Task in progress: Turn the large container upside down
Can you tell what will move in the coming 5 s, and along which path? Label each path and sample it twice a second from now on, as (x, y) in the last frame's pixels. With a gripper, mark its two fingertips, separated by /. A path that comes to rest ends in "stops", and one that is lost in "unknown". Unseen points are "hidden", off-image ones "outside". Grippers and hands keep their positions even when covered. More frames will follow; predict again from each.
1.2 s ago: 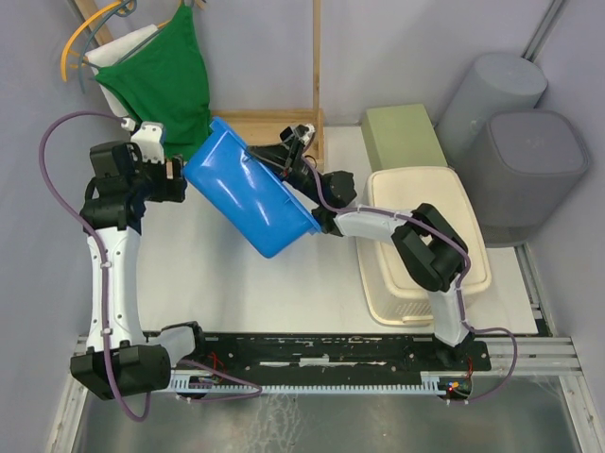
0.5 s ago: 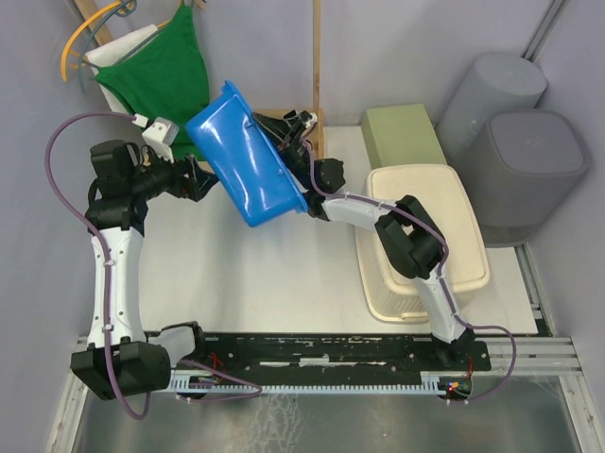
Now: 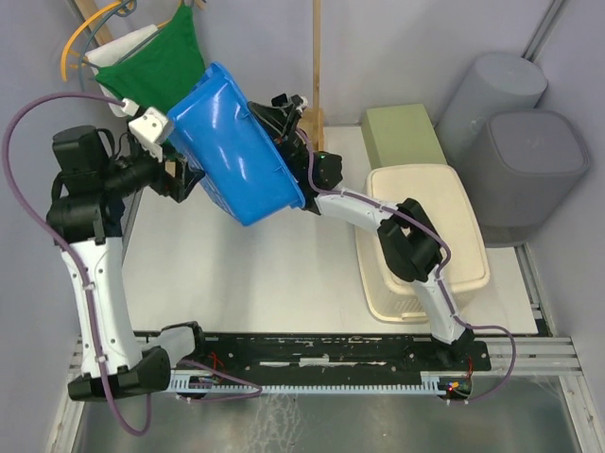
large blue plastic tub: (235, 147) (160, 254) (159, 240) (159, 240) (159, 240) (159, 240) (159, 240) (155, 240) (157, 229) (201, 169) (237, 213)
robot's left gripper: (180, 148)/(208, 171) (169, 154)/(200, 188) (188, 157)/(213, 186) (165, 160)/(197, 184) (123, 171)/(162, 185) (55, 186)/(102, 184) (63, 194)/(107, 192) (65, 197)/(109, 195) (66, 195)/(109, 193) (66, 187)/(109, 185) (50, 178)/(96, 173)
robot's right gripper: (240, 110)/(231, 115) (159, 249)/(159, 250) (187, 207)/(187, 207) (221, 225)/(240, 200) (236, 250)/(250, 233) (212, 248)/(229, 240) (201, 255)/(217, 246) (195, 253)/(197, 253) (219, 235)/(219, 235) (275, 185)/(275, 185) (297, 218)/(297, 217)

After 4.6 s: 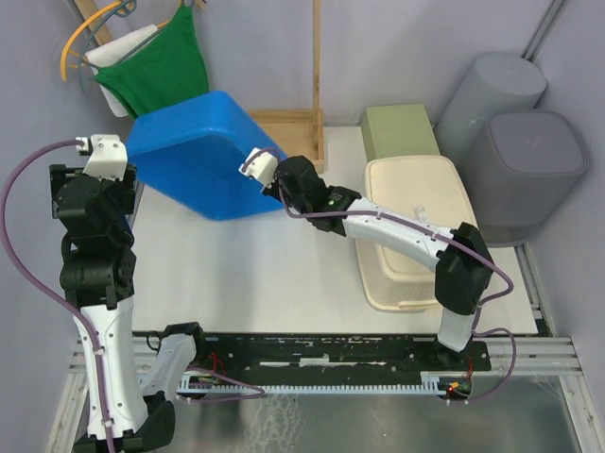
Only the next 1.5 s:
large blue plastic tub: (209, 158) (242, 221) (251, 235) (253, 239)
robot's left gripper: (64, 184)/(108, 182) (48, 179)/(94, 174) (47, 181)/(95, 175) (72, 182)/(120, 180)
robot's right gripper: (282, 180)/(283, 179) (299, 222)/(299, 221) (303, 265)/(303, 260) (315, 293)/(313, 259)

